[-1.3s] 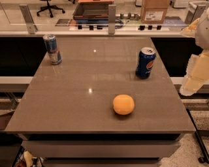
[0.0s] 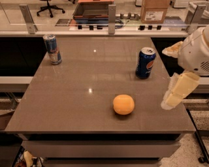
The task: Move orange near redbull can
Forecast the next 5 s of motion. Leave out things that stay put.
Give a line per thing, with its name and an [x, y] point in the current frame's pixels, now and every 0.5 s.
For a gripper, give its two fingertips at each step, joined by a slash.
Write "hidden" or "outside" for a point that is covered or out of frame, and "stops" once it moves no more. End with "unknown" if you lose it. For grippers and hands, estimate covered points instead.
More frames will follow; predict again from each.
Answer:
orange: [124, 105] [124, 105] [124, 105] [124, 105] [124, 105] [123, 103] [122, 100] [120, 95] [114, 84] [106, 70] [96, 61]
robot gripper: [163, 52]/[164, 107] [150, 61]/[149, 114] [137, 70]/[135, 121] [130, 80]/[128, 123] [123, 91]/[121, 116] [122, 91]/[120, 113] [121, 89]/[119, 109] [119, 84]/[117, 105] [113, 74]/[110, 93] [107, 60]/[102, 78] [97, 53]/[91, 69]

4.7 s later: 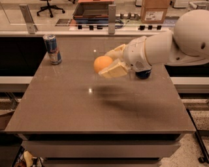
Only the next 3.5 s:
orange: [104, 66] [93, 60] [82, 56] [74, 56] [69, 58] [67, 59] [65, 60] [65, 60]
robot gripper: [104, 56]/[99, 73] [93, 52]/[88, 67] [83, 49]/[76, 63] [76, 50]/[69, 62] [70, 51]/[64, 63] [68, 52]/[62, 64] stops

